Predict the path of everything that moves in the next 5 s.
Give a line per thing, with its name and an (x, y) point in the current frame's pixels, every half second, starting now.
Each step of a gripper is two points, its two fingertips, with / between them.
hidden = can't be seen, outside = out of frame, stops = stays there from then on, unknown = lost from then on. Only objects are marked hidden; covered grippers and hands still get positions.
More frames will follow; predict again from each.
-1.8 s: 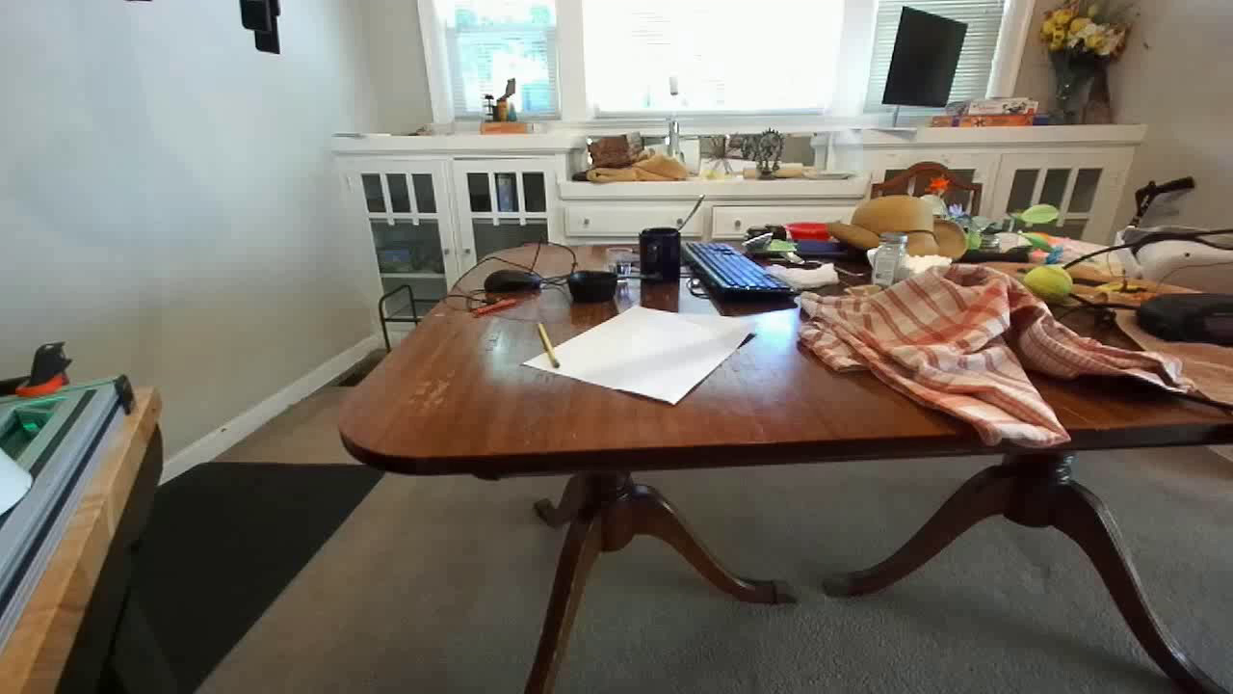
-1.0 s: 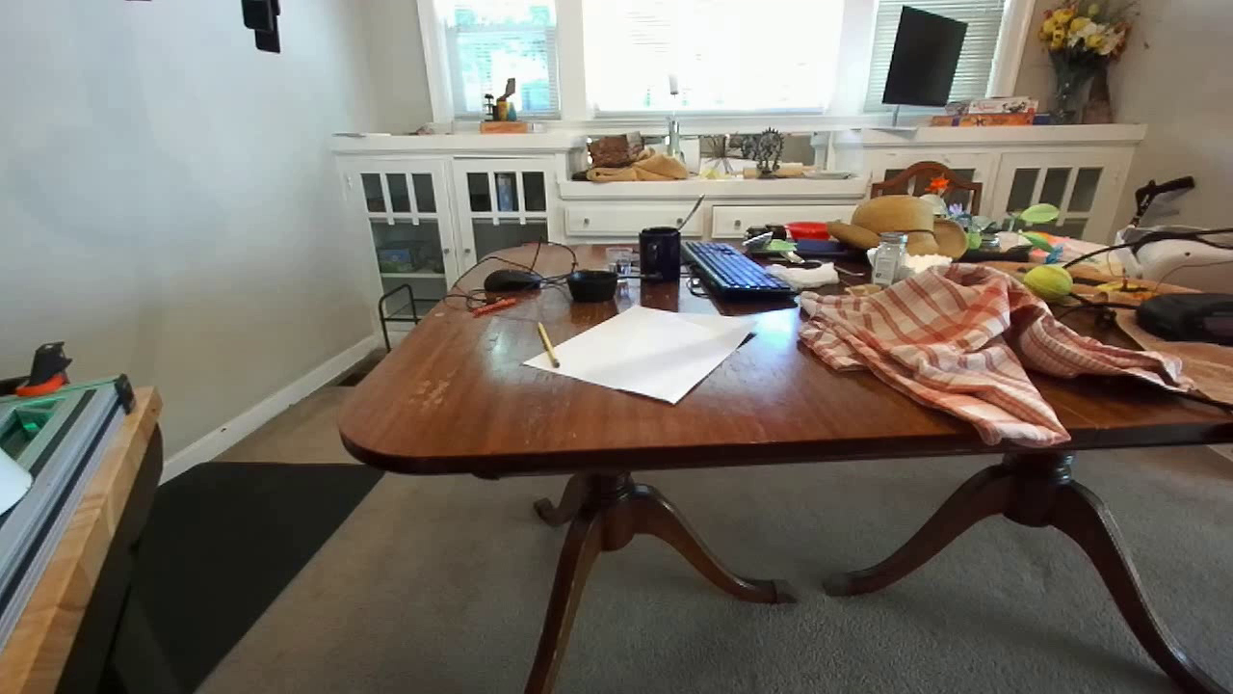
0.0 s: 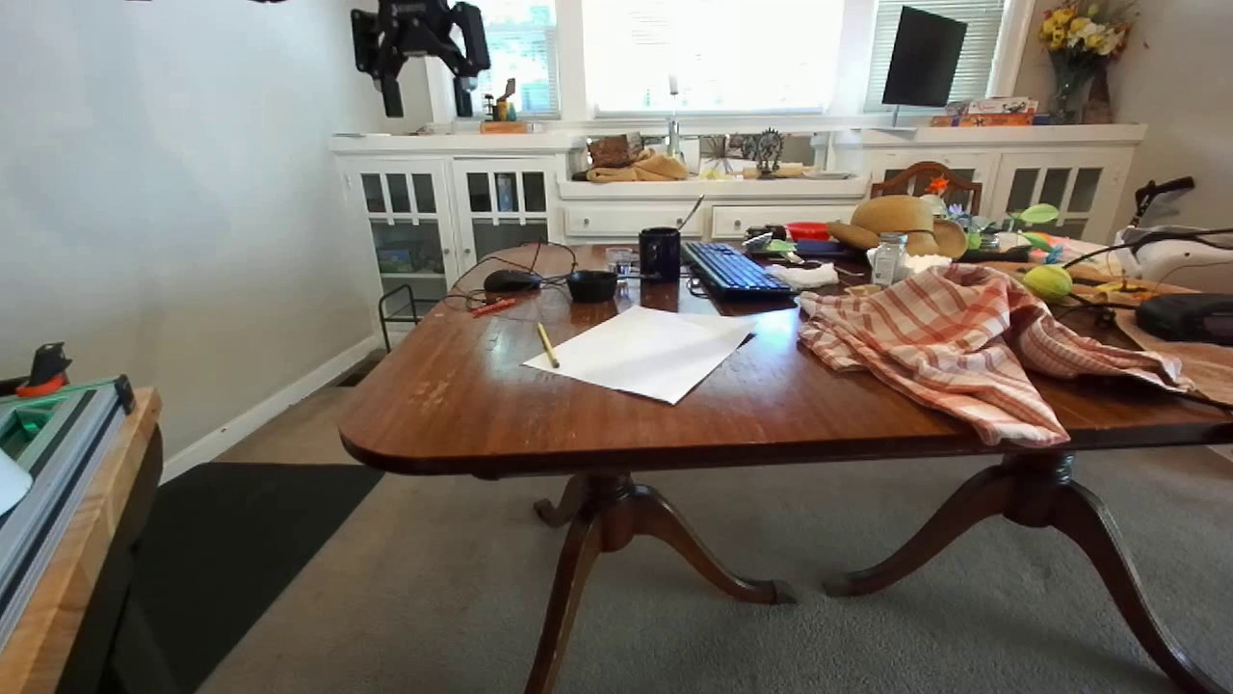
gripper: (464, 116)/(399, 117) (508, 195)/(433, 197) (534, 233)/(460, 245) (534, 233)/(461, 245) (534, 233)/(461, 245) (542, 232)/(469, 246) (548, 263)/(477, 274) (552, 282)/(486, 292) (556, 302)/(493, 315) (558, 303)/(495, 317) (573, 313)/(512, 324)

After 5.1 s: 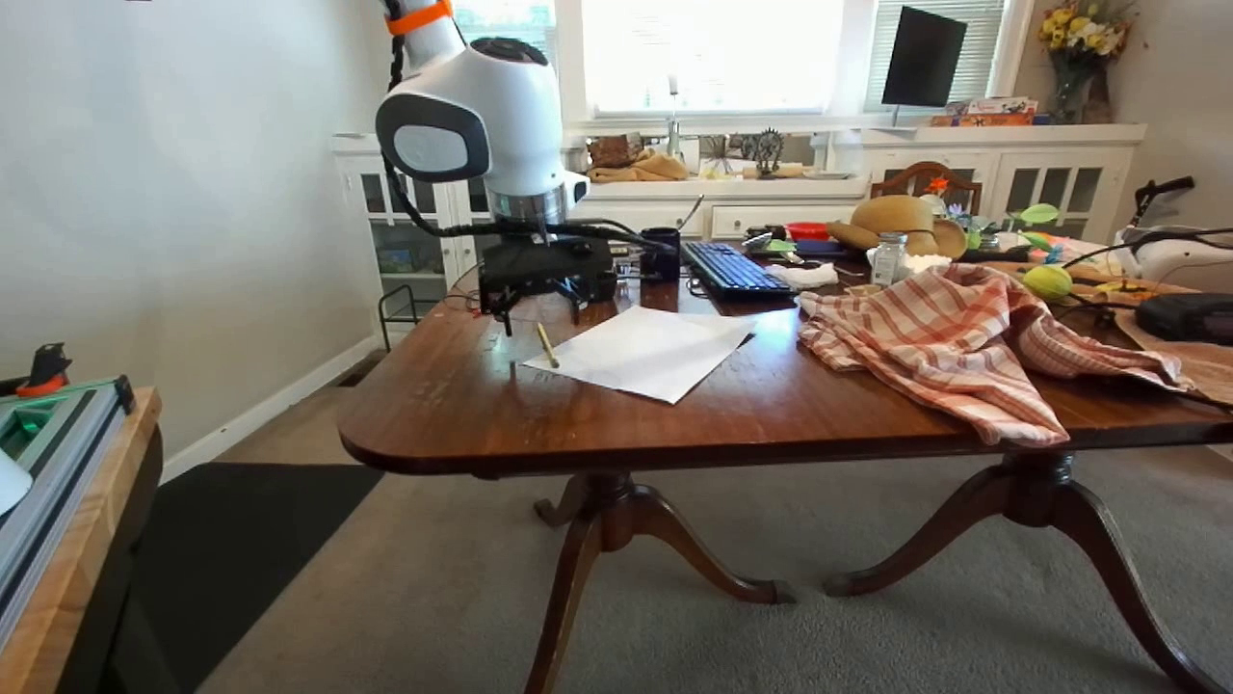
yellow pencil: (547, 345) (547, 345) (547, 345) (547, 345) (547, 345) (547, 345) (548, 343) (554, 326) (573, 269) (595, 215) (641, 207)
gripper: (573, 322)/(512, 332) (575, 316)/(516, 328) (569, 324)/(511, 337) (560, 329)/(518, 338) (561, 330)/(523, 337) (552, 333)/(530, 337) (548, 334)/(540, 336) (555, 323)/(550, 324) (559, 266)/(555, 268) (582, 228)/(578, 231) (635, 232)/(633, 235)

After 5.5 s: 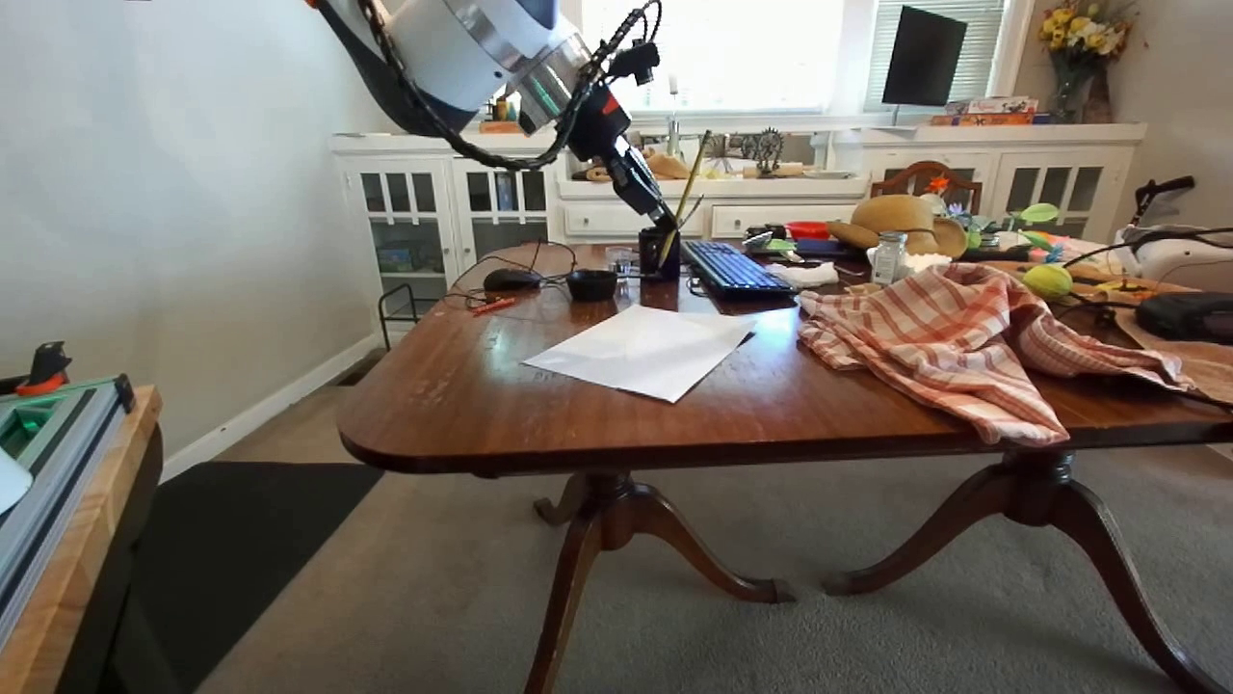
yellow pencil: (684, 199) (692, 191) (694, 195) (694, 223) (694, 249) (694, 264) (694, 280) (689, 277) (678, 272) (668, 273) (658, 275)
gripper: (670, 229)/(670, 231) (681, 222)/(682, 223) (682, 225)/(683, 227) (686, 236)/(688, 238) (682, 279)/(684, 281) (687, 301)/(689, 303) (684, 306)/(685, 308) (680, 303)/(682, 305) (668, 298)/(669, 300) (643, 296)/(644, 299) (630, 300)/(632, 303)

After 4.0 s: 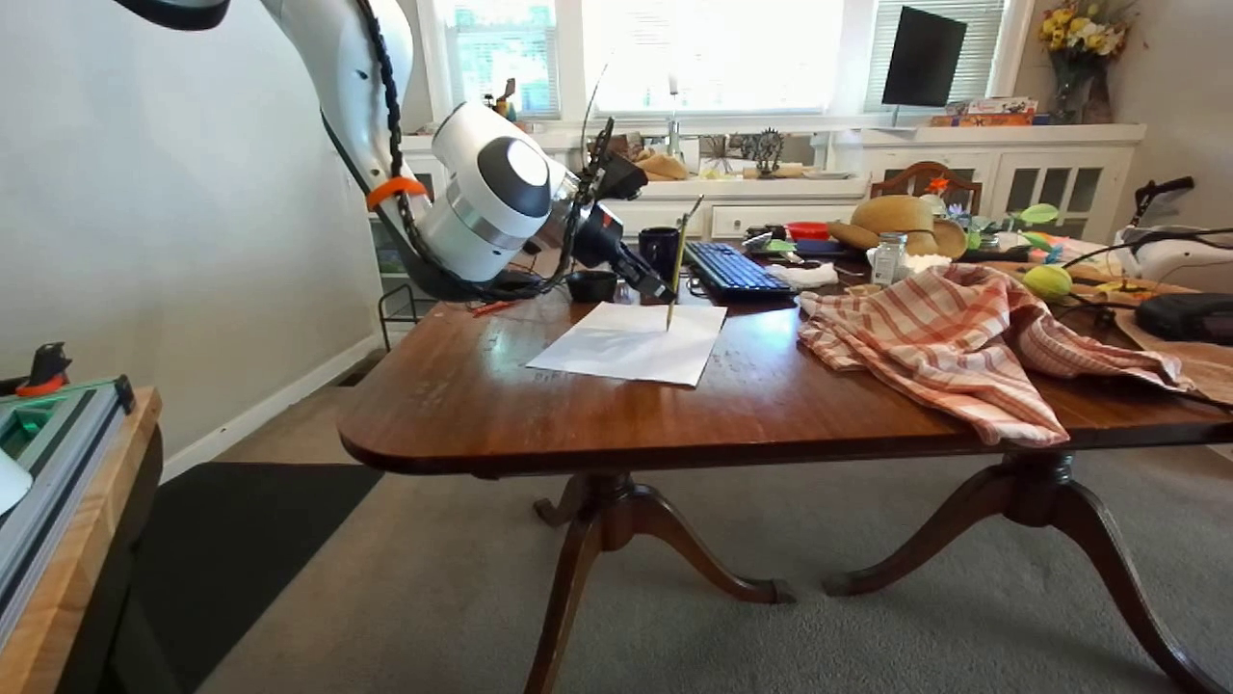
yellow pencil: (678, 272) (668, 273) (658, 275) (655, 276) (657, 273) (649, 267) stops
gripper: (668, 298)/(669, 300) (643, 296)/(644, 299) (630, 300)/(632, 303) (645, 302)/(646, 304) (646, 303)/(647, 305) (637, 294)/(638, 297) stops

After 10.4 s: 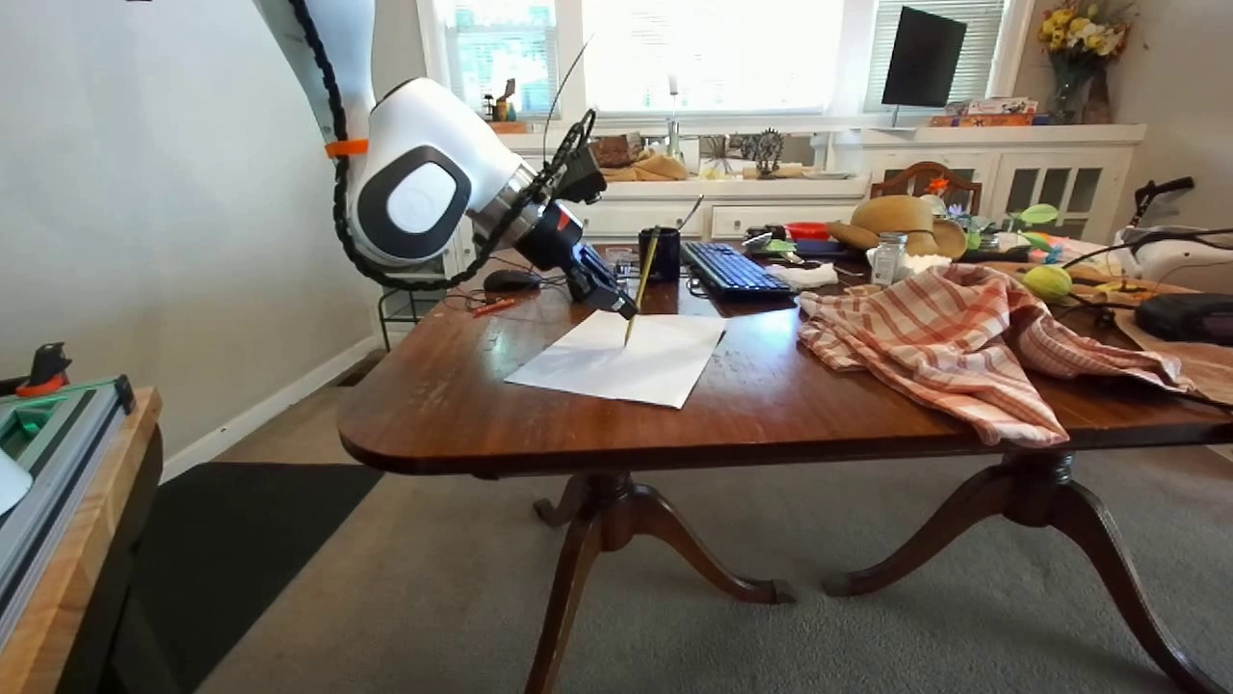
yellow pencil: (642, 287) (635, 288) (624, 293) (632, 299) (642, 302) (657, 294) (669, 275) (677, 274) (682, 282) stops
gripper: (630, 311)/(631, 314) (623, 312)/(624, 315) (611, 317)/(612, 320) (615, 326)/(615, 329) (628, 332)/(629, 335) (642, 326)/(642, 329) (657, 300)/(658, 303) (666, 298)/(667, 301) (669, 309)/(670, 311) stops

